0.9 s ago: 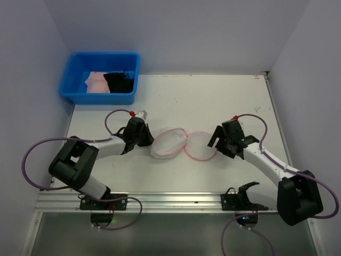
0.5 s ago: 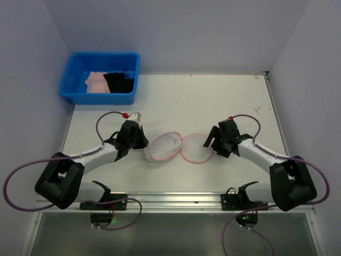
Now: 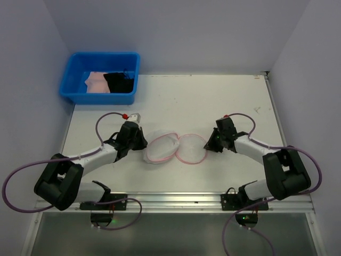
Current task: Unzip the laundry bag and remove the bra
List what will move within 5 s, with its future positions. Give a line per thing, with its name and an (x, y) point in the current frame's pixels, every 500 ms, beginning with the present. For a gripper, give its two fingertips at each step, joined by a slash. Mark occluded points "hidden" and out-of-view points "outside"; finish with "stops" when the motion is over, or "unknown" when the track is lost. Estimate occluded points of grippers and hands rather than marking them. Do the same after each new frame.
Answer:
white mesh laundry bag with pink trim: (175, 148) (184, 146) (191, 150) (192, 152) (191, 153) (192, 152) (196, 150) stops
robot's left gripper: (147, 143)/(147, 143) (158, 143)/(158, 143) (176, 145)/(176, 145) (179, 147)/(179, 147) (173, 147)/(176, 146) (156, 151)/(161, 149) (146, 148)/(157, 144) (113, 124)/(129, 116) (63, 112)/(86, 104) (48, 132)/(72, 123) (52, 133)/(75, 124)
robot's right gripper: (205, 147)/(206, 148) (211, 135)/(211, 135) (192, 138)/(192, 138) (177, 151)/(177, 151) (176, 151)/(176, 151) (178, 151)/(179, 151) (176, 134)/(191, 133) (223, 103)/(241, 110) (260, 113)/(281, 120) (273, 132)/(297, 136) (269, 133)/(292, 135)

